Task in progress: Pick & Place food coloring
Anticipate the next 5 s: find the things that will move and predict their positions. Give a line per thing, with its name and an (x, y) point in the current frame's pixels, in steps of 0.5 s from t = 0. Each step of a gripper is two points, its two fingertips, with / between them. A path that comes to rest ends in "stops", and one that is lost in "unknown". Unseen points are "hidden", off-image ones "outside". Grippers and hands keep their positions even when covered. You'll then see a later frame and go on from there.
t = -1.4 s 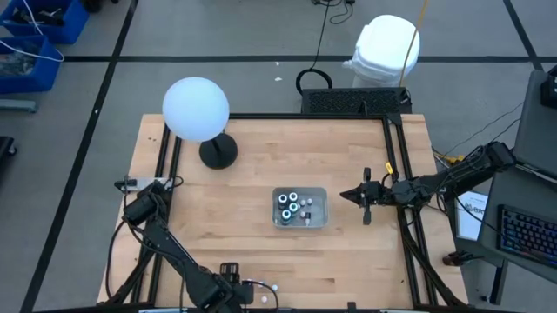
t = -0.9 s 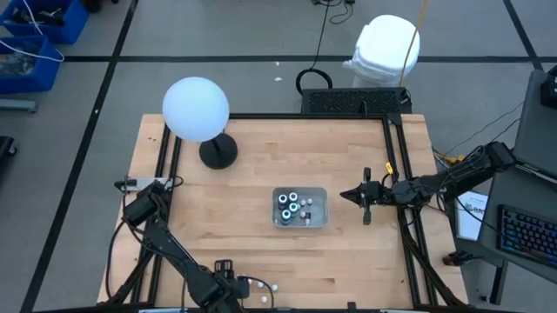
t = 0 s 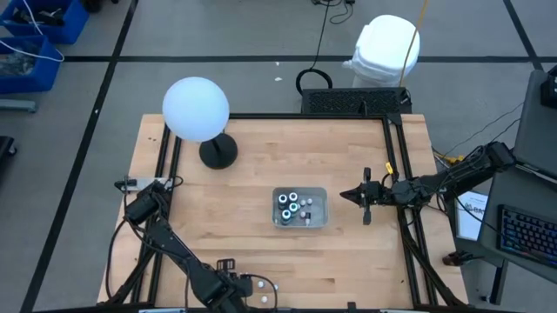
robot's left gripper: (232, 286)/(232, 298) (229, 294)/(229, 299) (234, 273)/(233, 277) (290, 224)/(290, 228) (321, 194)/(320, 199) (315, 206)/(314, 210) (313, 205)/(313, 208) (311, 204)/(311, 207) (313, 202)/(312, 211) (319, 203)/(316, 214) (244, 214)/(243, 216)

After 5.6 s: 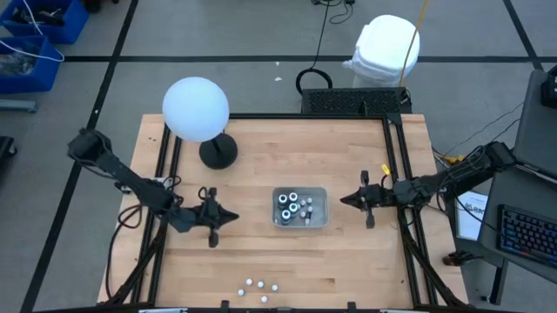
food coloring bottle: (274, 288) (274, 288) (274, 288) (274, 288) (274, 288) (274, 288) (274, 288) (274, 288) (274, 288) (275, 289) (285, 268)
robot's right gripper: (340, 200)/(340, 200) (333, 209)/(333, 209) (280, 266)/(280, 266) (267, 295)/(264, 288) (278, 299)/(272, 289) (276, 294)/(271, 284) (274, 292)/(270, 283) (274, 292)/(270, 283) (274, 293)/(270, 284) (273, 292)/(269, 285) (274, 292)/(272, 289)

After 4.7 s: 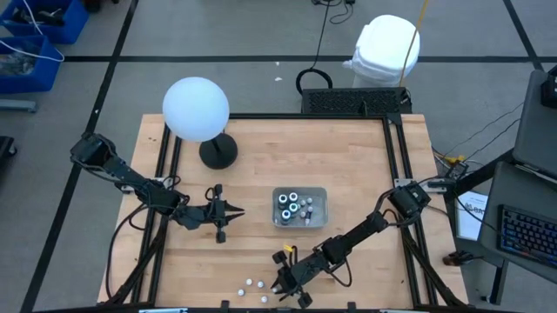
food coloring bottle: (275, 290) (291, 254) (305, 220) (309, 202) (306, 203) (309, 202) (311, 201) (312, 202) stops
robot's right gripper: (273, 292)/(271, 288) (277, 276)/(275, 273) (304, 215)/(304, 212) (305, 200)/(306, 197) (309, 197)/(310, 194) (312, 199)/(313, 196) (310, 200)/(311, 198) (310, 203)/(311, 199) (310, 203)/(312, 198) (317, 216)/(317, 216) (341, 205)/(341, 205)

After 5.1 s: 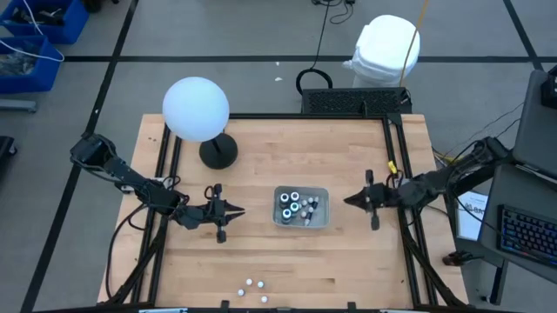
robot's left gripper: (246, 210)/(246, 213) (250, 223)/(250, 223) (239, 269)/(239, 275) (238, 283)/(237, 300) (243, 291)/(241, 309) (241, 291)/(239, 308) (240, 294)/(239, 305) stops

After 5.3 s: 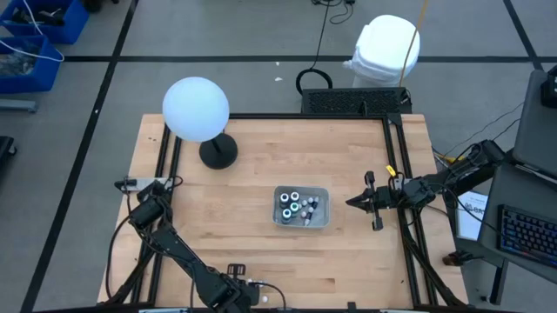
robot's left gripper: (241, 294)/(240, 303) (240, 297)/(238, 303) (271, 269)/(269, 274) (317, 204)/(315, 209) (321, 196)/(319, 200) (321, 198)/(320, 202) (321, 194)/(319, 199) (326, 189)/(324, 201) (303, 245)/(298, 256) (261, 270)/(261, 276) (248, 272)/(246, 291)

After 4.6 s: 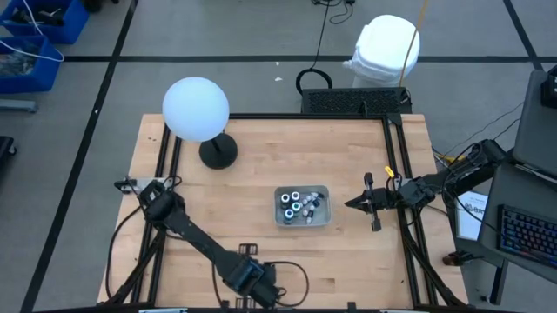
robot's left gripper: (252, 271)/(252, 280) (248, 271)/(246, 291) (247, 276)/(247, 288) (248, 277)/(247, 288) (250, 276)/(250, 287) (251, 278)/(250, 283) (250, 281)/(250, 284) (262, 277)/(261, 281) (300, 241)/(299, 244) (325, 190)/(325, 193) (327, 195)/(327, 198)

